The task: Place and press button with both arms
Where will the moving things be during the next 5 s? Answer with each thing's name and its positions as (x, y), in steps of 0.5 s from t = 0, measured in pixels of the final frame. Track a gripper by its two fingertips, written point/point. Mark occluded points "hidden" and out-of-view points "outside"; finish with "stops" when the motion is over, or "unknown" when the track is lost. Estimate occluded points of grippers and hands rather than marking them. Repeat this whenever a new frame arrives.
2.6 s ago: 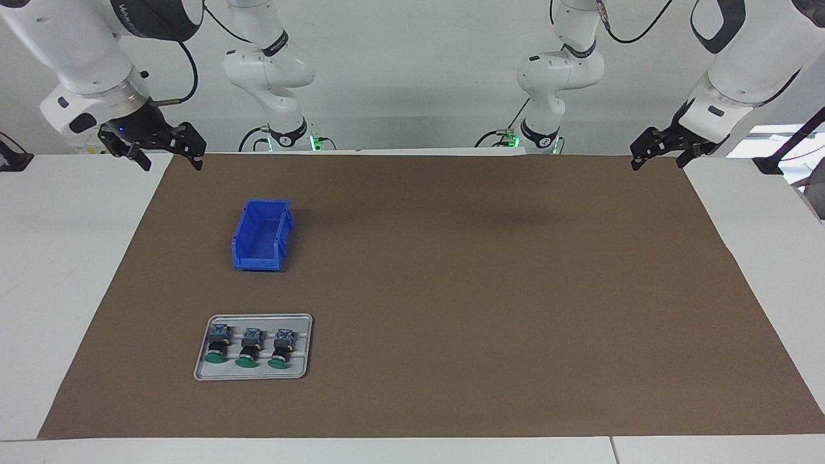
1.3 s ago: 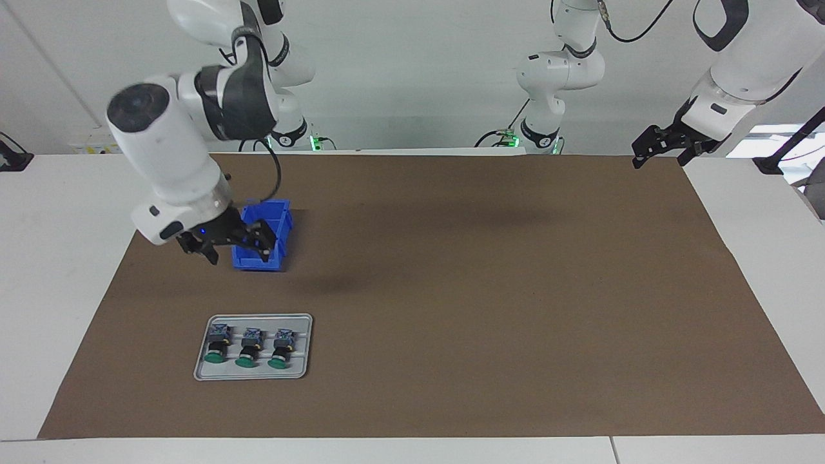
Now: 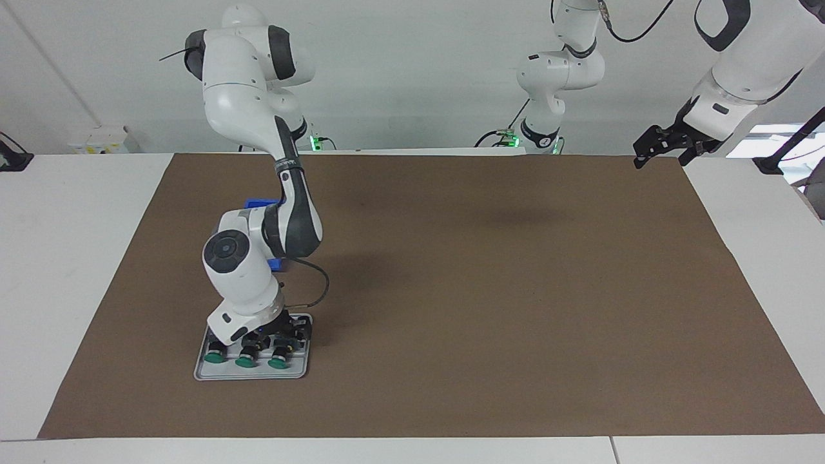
green push button: (281, 348) (282, 347) (299, 331) (370, 270) (415, 245) (430, 245) (444, 252) (450, 256) stops
robot's right gripper: (269, 345)/(300, 345) (276, 346)/(296, 345) (280, 336)/(297, 335) (369, 263)/(385, 267) (420, 233)/(432, 242) (430, 243)/(434, 257) (449, 249)/(450, 262) (454, 253)/(455, 266) (457, 249)/(459, 269) (437, 246)/(444, 276) (331, 219)/(355, 248)

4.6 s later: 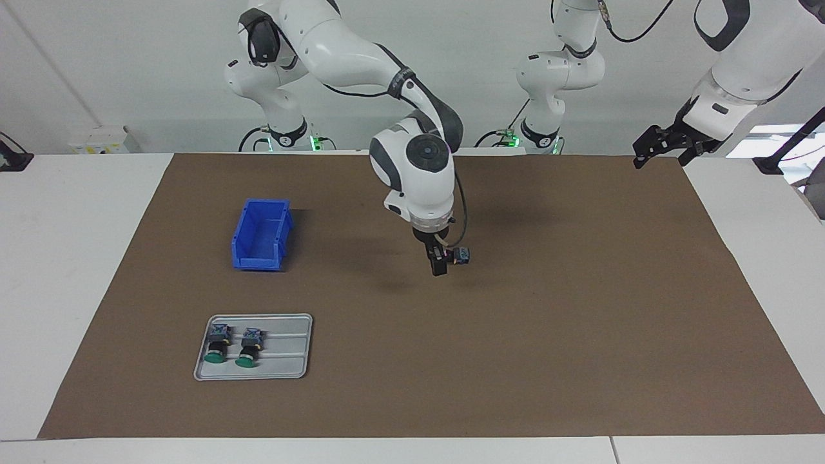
green push button: (452, 256) (452, 256) (452, 256) (452, 256) (452, 256) (452, 256) (452, 256) (452, 256) (459, 258) (468, 259) (484, 259)
robot's left gripper: (640, 164)/(682, 161) (624, 172)/(663, 164) (610, 176)/(648, 166) (563, 199)/(591, 179) (508, 238)/(520, 209) (466, 259)/(469, 228) (451, 270)/(451, 239) (446, 273)/(446, 245) (445, 266)/(445, 255) (456, 268)/(455, 258) (479, 268)/(476, 257)
robot's right gripper: (426, 242)/(436, 273) (304, 213)/(331, 240) (187, 180)/(225, 194) (134, 169)/(180, 174) (137, 172)/(184, 175) stops

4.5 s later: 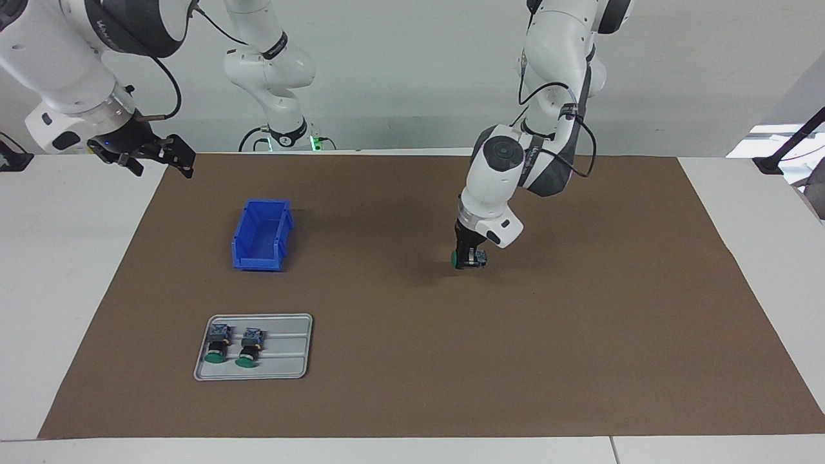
green push button: (468, 259) (484, 259) (493, 256) (501, 252) (497, 249) (488, 257) (481, 259) (476, 259) stops
robot's left gripper: (457, 268)/(456, 257) (479, 268)/(476, 257) (483, 263)/(482, 251) (493, 259)/(490, 248) (490, 255)/(486, 244) (483, 263)/(478, 253) (476, 266)/(471, 255) (469, 264)/(464, 254) (466, 265)/(460, 255) (469, 267)/(461, 252) (483, 273)/(467, 245)

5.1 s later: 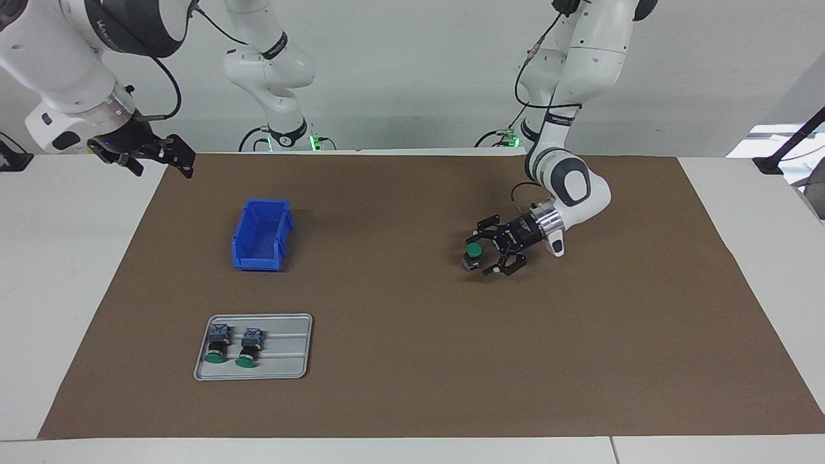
robot's left gripper: (485, 274)/(469, 246) (496, 268)/(476, 242) (493, 256)/(479, 231) (489, 247)/(487, 223) (498, 244)/(510, 225) (492, 235)/(501, 228) (486, 239)/(487, 239) (484, 245)/(484, 245) (477, 251)/(477, 251) stops

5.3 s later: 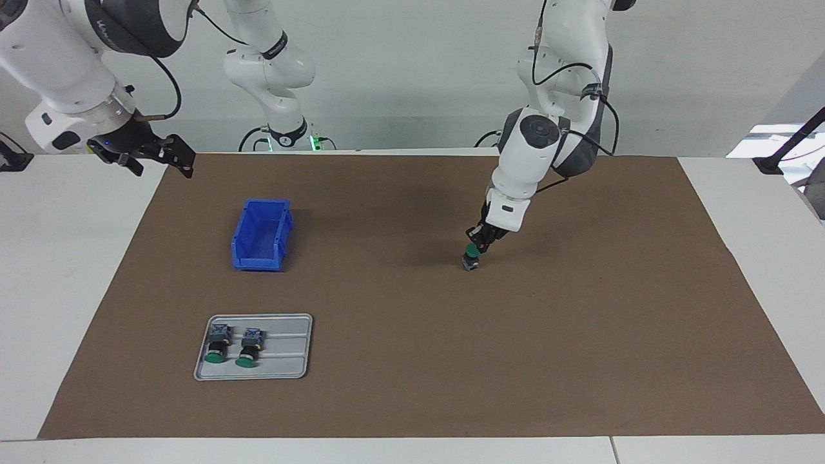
green push button: (472, 256) (472, 256) (472, 256) (472, 256) (472, 256) (472, 256) (472, 256) (472, 256) (474, 256) (432, 265) (333, 260)
robot's left gripper: (480, 251)/(481, 250) (514, 246)/(535, 236) (586, 230)/(617, 218) (621, 187)/(657, 180) (622, 170)/(659, 164) (630, 173)/(668, 165) (640, 173)/(677, 165) stops
robot's right gripper: (142, 172)/(188, 174) (145, 178)/(192, 177) (294, 194)/(340, 191) (449, 225)/(488, 224) (463, 253)/(498, 247) (457, 264)/(490, 257) (457, 266)/(484, 259) (460, 266)/(482, 260) (466, 265)/(478, 262) (446, 270)/(459, 267) (293, 263)/(308, 261)

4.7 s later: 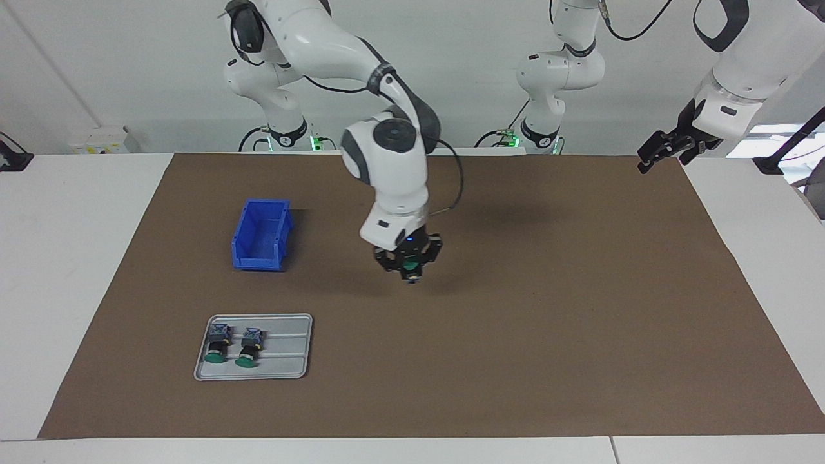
green push button: (410, 269) (295, 255) (253, 248) (256, 246) (258, 245) (255, 244) (257, 245) (258, 247) stops
robot's right gripper: (401, 277)/(416, 274) (258, 257)/(274, 256) (246, 254)/(260, 254) (253, 251)/(266, 250) (255, 248)/(268, 247) (251, 247)/(264, 246) (251, 247)/(266, 246) (250, 247)/(266, 246) (244, 246)/(270, 245) (225, 230)/(259, 228) (177, 172)/(225, 171)

